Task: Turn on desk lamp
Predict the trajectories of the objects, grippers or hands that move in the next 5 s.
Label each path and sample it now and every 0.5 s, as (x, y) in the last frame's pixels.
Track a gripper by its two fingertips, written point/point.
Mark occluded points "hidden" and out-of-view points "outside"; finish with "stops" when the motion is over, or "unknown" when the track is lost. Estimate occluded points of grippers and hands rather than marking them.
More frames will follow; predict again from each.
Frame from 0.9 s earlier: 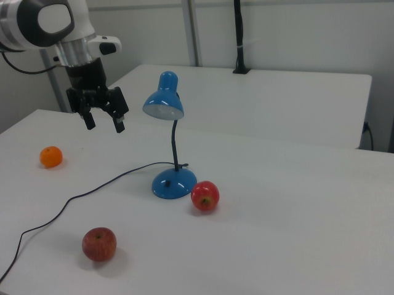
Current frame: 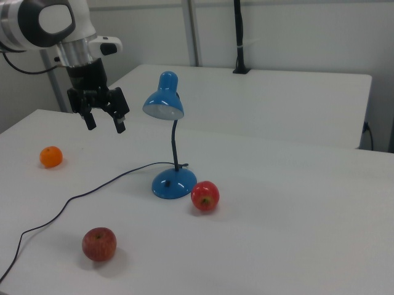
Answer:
black robot gripper: (92, 128)/(121, 132) (100, 134)/(117, 135) (108, 140)/(113, 139) (123, 158)/(127, 158) (141, 180)/(144, 179) (152, 184)/(155, 183) (162, 183)/(165, 182) (166, 183)/(169, 183) (159, 182)/(162, 181) (147, 178)/(151, 177) (136, 175)/(139, 174)

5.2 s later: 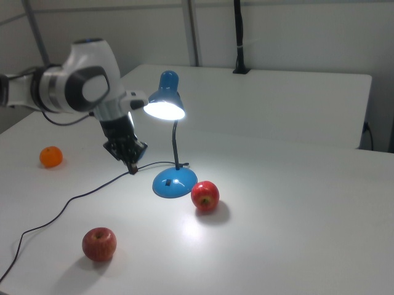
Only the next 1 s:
black robot gripper: (132, 173)/(135, 173) (119, 154)/(128, 154) (106, 134)/(121, 136)

